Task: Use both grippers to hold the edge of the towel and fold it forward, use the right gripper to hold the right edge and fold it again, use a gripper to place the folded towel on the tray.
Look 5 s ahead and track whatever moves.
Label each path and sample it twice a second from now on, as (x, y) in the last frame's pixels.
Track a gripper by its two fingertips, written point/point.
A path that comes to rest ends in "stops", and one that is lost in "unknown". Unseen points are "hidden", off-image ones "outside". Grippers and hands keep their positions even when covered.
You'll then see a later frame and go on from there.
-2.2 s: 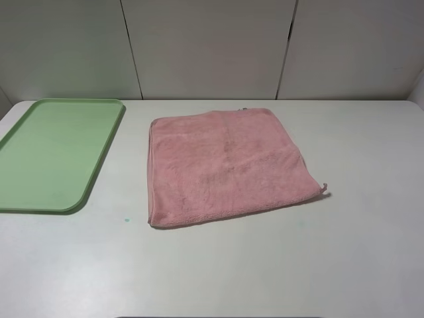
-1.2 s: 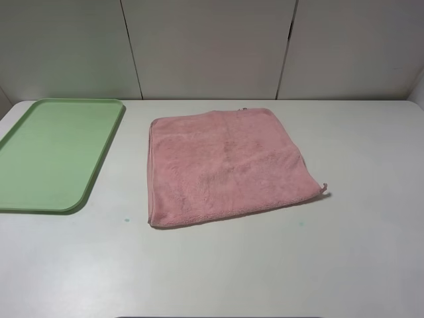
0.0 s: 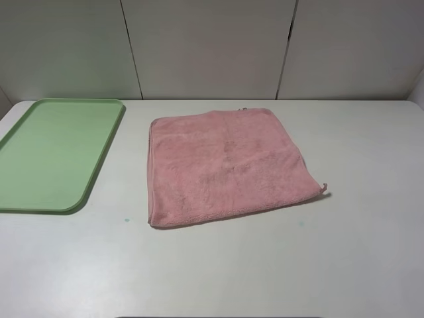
left gripper: outside outside outside (31, 220)/(22, 231) (55, 211)/(45, 220) (64, 204)/(56, 209) (57, 199)/(50, 200) (79, 200)/(68, 203) (114, 214)/(106, 222) (143, 218)/(135, 230) (155, 216)/(147, 229)
right gripper: outside outside outside (395, 155)/(394, 172) (403, 147)/(385, 182) (403, 139)/(380, 187) (391, 131)/(380, 185) (338, 145)/(336, 196) (332, 153)/(330, 201) (331, 150)/(329, 199) (330, 150)/(327, 198)

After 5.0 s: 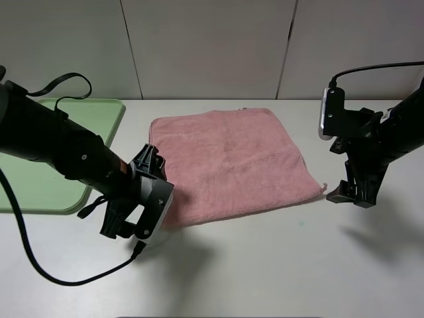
left gripper: (155, 216)/(147, 229) (167, 219)/(158, 232) (174, 215)/(166, 229) (172, 216)/(166, 227) (170, 218)/(166, 224) (165, 222)/(164, 225) stops
right gripper: (330, 150)/(327, 198) (330, 150)/(327, 198) (330, 150)/(327, 198) (330, 150)/(327, 198) (330, 150)/(327, 198) (330, 150)/(327, 198) (329, 150)/(326, 197) (326, 152)/(323, 199) (320, 161)/(318, 206) (316, 167)/(313, 210) (313, 169)/(309, 212)

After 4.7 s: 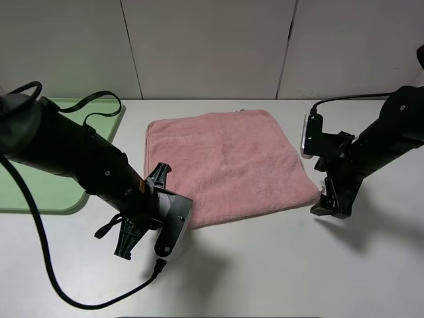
left gripper: (164, 223)/(163, 225) (164, 223)/(163, 225) (164, 223)/(163, 225) (164, 223)/(163, 225) (164, 223)/(163, 225) (164, 223)/(163, 225) (165, 222)/(163, 225) (164, 221)/(163, 224) (160, 219)/(158, 222) (155, 216)/(154, 219) (150, 208)/(148, 211)
right gripper: (315, 168)/(311, 211) (313, 170)/(309, 212) (313, 166)/(307, 207) (312, 167)/(306, 208) (311, 168)/(304, 208) (308, 178)/(305, 197) (308, 185)/(305, 194) (308, 191)/(306, 195) (309, 194)/(307, 198) (311, 197)/(309, 202) (316, 177)/(313, 182)

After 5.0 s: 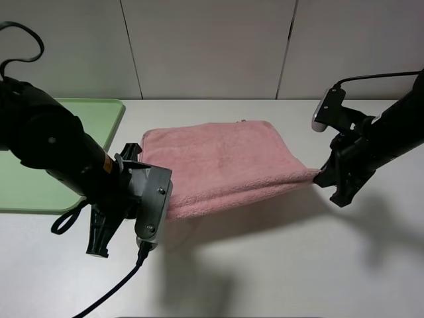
pink towel: (218, 169) (223, 165) (227, 170) (227, 175) (222, 179) (220, 181) (219, 182) (220, 181) (220, 179) stops
left gripper: (149, 207)/(148, 211) (137, 187)/(136, 191) (125, 181)/(124, 184) (117, 180)/(117, 184) (120, 173)/(120, 177) (127, 168)/(126, 172) (133, 162)/(133, 166) (138, 158)/(138, 162) (141, 155)/(141, 159) (145, 154)/(143, 160) (148, 154)/(144, 163)
right gripper: (316, 176)/(313, 181) (323, 170)/(321, 175) (332, 163)/(330, 167) (337, 163)/(335, 168) (333, 164)/(331, 169) (326, 161)/(324, 165) (319, 156)/(317, 160) (309, 149)/(307, 153) (303, 144)/(301, 148) (300, 140)/(297, 146) (298, 135)/(294, 145)

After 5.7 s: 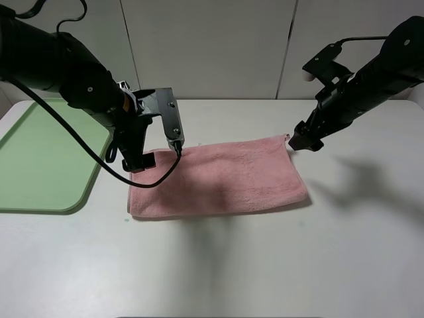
left gripper: (154, 155)/(146, 168) (154, 155)/(146, 168) (153, 155)/(145, 168) (144, 144)/(139, 158) (125, 123)/(123, 138) (103, 120)/(91, 130) outside outside outside outside outside
right gripper: (295, 129)/(289, 144) (295, 129)/(289, 144) (295, 129)/(289, 143) (294, 127)/(288, 142) (293, 124)/(287, 140) (292, 123)/(285, 139) (291, 122)/(284, 138) (290, 121)/(283, 137) (290, 120)/(282, 137) (289, 116)/(282, 136) (288, 111)/(281, 135)

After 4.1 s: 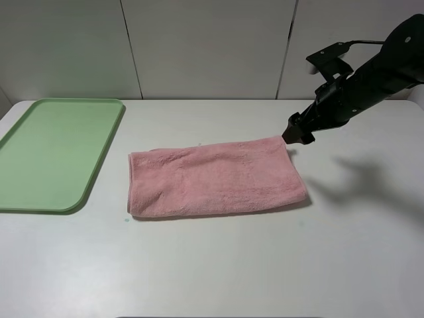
pink towel: (216, 179) (216, 179) (216, 179) (216, 179) (216, 179) (216, 179) (216, 179) (217, 179) (218, 179) (225, 180) (229, 182)
right gripper: (290, 120)/(282, 136) (288, 116)/(282, 136) (288, 110)/(281, 135) (287, 104)/(281, 132) (284, 112)/(280, 137) (280, 134)/(277, 157) (278, 145)/(277, 168) (278, 147)/(277, 169) (278, 150)/(280, 171) (277, 156)/(290, 176) (280, 158)/(296, 178)

